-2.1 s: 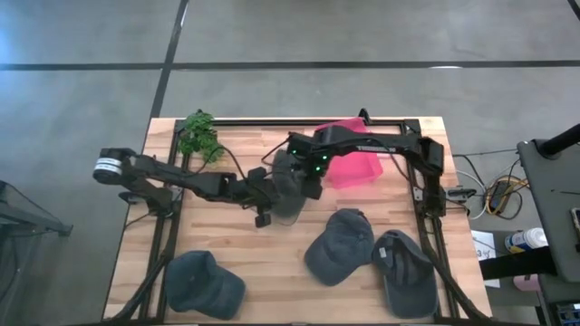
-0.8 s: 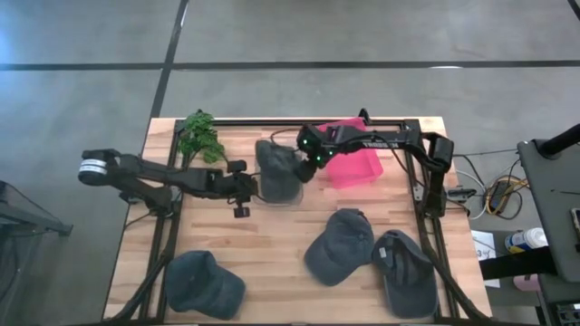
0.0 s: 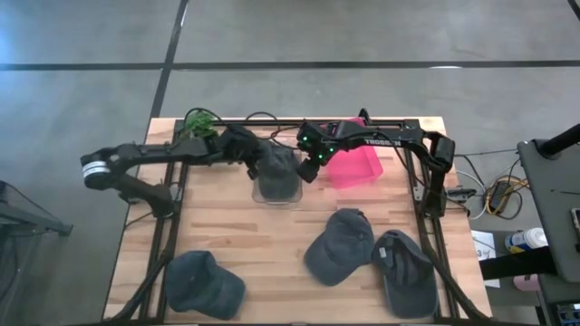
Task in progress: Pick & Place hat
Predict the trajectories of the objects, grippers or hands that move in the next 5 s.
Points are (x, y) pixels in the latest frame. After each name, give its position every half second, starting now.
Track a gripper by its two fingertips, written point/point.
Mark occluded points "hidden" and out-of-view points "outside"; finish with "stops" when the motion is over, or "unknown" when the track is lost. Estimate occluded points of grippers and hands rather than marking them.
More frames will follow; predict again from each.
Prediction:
clear plastic container: (276, 173) (275, 172) (275, 171) (274, 166) (273, 160) stops
navy blue cap: (340, 246) (340, 246) (340, 246) (340, 246) (340, 246) (340, 246) (340, 246) (340, 246) (339, 246) (336, 244) (306, 246)
robot's left gripper: (261, 152)/(263, 155) (260, 153)/(262, 156) (241, 164)/(243, 168) (246, 181)/(247, 184) (239, 181)/(241, 184) (254, 223)/(254, 228) (292, 260)/(293, 264) (310, 269)/(311, 274) (311, 244)/(310, 249) (311, 256)/(311, 260) (316, 265)/(316, 270)
robot's right gripper: (306, 170)/(309, 166) (307, 175)/(310, 171) (308, 203)/(311, 199) (285, 211)/(289, 208) (301, 213)/(306, 209) (332, 262)/(336, 257) (360, 270)/(364, 262) (361, 276)/(369, 266) (359, 280)/(369, 273) (346, 259)/(357, 254) (328, 243)/(336, 235)

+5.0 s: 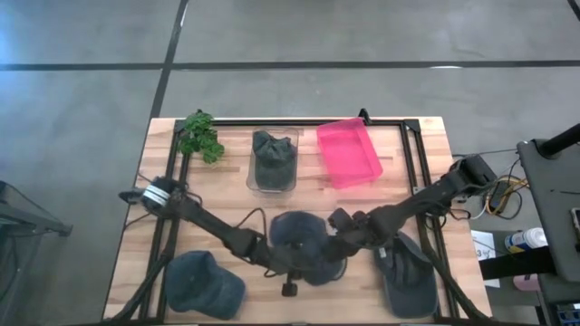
navy blue cap: (306, 246) (307, 247) (304, 242) (292, 239) (284, 245) (299, 231) (315, 225) (318, 240) (322, 246) stops
robot's left gripper: (316, 265)/(316, 270) (297, 229)/(297, 234) (285, 236)/(285, 241) (293, 251)/(293, 256) (285, 259)/(285, 264) (252, 227)/(254, 234) (258, 222)/(260, 229) (299, 231)/(300, 237) (285, 221)/(286, 226) (268, 215)/(270, 219) (294, 231)/(295, 236)
robot's right gripper: (328, 243)/(336, 235) (334, 285)/(344, 282) (321, 272)/(329, 272) (311, 249)/(319, 248) (306, 249)/(307, 248) (312, 212)/(312, 212) (345, 226)/(344, 226) (335, 251)/(334, 251) (345, 259)/(344, 259) (344, 262)/(343, 262) (338, 257)/(338, 257)

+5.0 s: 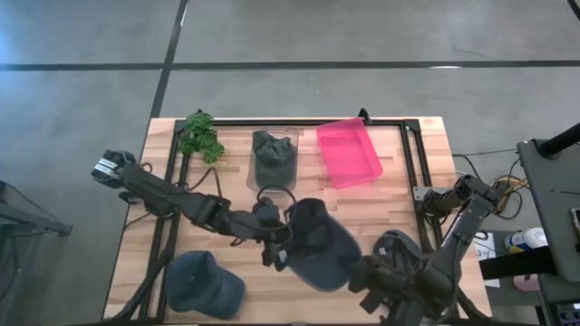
navy blue cap: (318, 244) (311, 251) (305, 253) (303, 248) (302, 244) (298, 243) (296, 243) (296, 239) (297, 235) stops
robot's left gripper: (294, 231)/(295, 236) (314, 242)/(315, 247) (316, 243)/(317, 249) (294, 233)/(295, 239) (280, 228)/(281, 234) (279, 217)/(280, 222) (298, 220)/(299, 225) (300, 218)/(301, 224) (282, 210)/(282, 215) (286, 214)/(287, 219) (301, 220)/(301, 226)
robot's right gripper: (338, 257)/(338, 257) (322, 255)/(322, 255) (321, 262)/(320, 262) (319, 256)/(319, 256) (319, 255)/(319, 255) (314, 253)/(314, 253) (313, 252)/(313, 252) (312, 250)/(312, 250) (314, 247)/(314, 247) (311, 243)/(311, 243) (309, 244)/(309, 244)

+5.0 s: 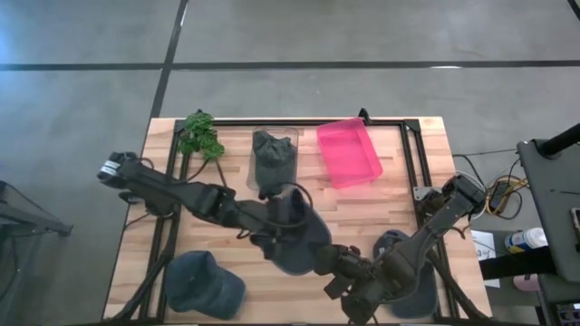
navy blue cap: (294, 235) (294, 228) (299, 208) (305, 173) (302, 147) (295, 125) (284, 106) (280, 96) (282, 82) (291, 55) (299, 30)
robot's left gripper: (301, 220)/(301, 226) (290, 219)/(290, 226) (258, 217)/(258, 223) (244, 200)/(247, 206) (256, 191)/(260, 196) (257, 188)/(261, 192) (273, 171)/(276, 175) (276, 154)/(279, 158) (281, 132)/(285, 137) (293, 108)/(296, 113) (308, 86)/(311, 90)
robot's right gripper: (309, 244)/(309, 244) (309, 238)/(309, 238) (314, 223)/(314, 223) (314, 190)/(314, 190) (313, 170)/(313, 170) (314, 137)/(314, 136) (298, 110)/(299, 110) (298, 102)/(299, 102) (300, 91)/(300, 90) (311, 57)/(311, 57) (322, 29)/(322, 29)

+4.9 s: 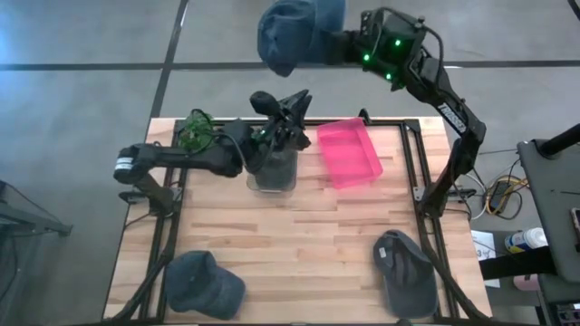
navy blue cap: (299, 30) (298, 28) (297, 30) (297, 31) (297, 33) (295, 40) (290, 51) (287, 59) (291, 62) (311, 71) (323, 78)
robot's left gripper: (306, 89)/(309, 94) (313, 68)/(316, 72) (306, 58)/(309, 62) (309, 63)/(312, 66) (306, 59)/(309, 62) (303, 56)/(306, 59) (302, 54)/(304, 57) (301, 56)/(301, 56) (296, 53)/(296, 53) (324, 78)/(324, 78) (333, 88)/(333, 88)
robot's right gripper: (320, 34)/(321, 34) (321, 29)/(321, 29) (319, 32)/(320, 32) (322, 32)/(322, 32) (318, 35)/(319, 35) (318, 36)/(318, 37) (313, 46)/(313, 47) (313, 47)/(314, 48) (357, 84)/(367, 76) (376, 100)/(382, 100) (358, 96)/(360, 100)

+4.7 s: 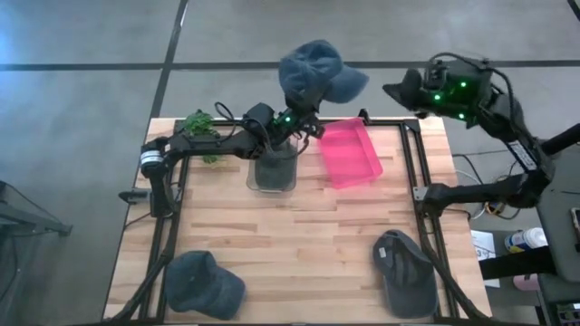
navy blue cap: (320, 75) (325, 80) (332, 90) (338, 92) (342, 78) (346, 86) (350, 125) (338, 137) (327, 150) (315, 162) (315, 166)
robot's left gripper: (329, 83)/(329, 83) (332, 89)/(332, 89) (330, 98)/(331, 99) (333, 127)/(335, 131) (322, 101)/(329, 109) (288, 86)/(298, 92) (296, 98)/(303, 103) (306, 118)/(310, 122) (320, 150)/(320, 154) (300, 120)/(302, 127) (286, 140)/(289, 144)
robot's right gripper: (377, 91)/(381, 95) (356, 90)/(356, 94) (352, 90)/(353, 91) (355, 103)/(355, 102) (352, 70)/(352, 70) (368, 120)/(369, 120) (373, 140)/(373, 139) (352, 166)/(352, 166) (340, 176)/(340, 176) (338, 180)/(338, 179) (338, 184)/(337, 184)

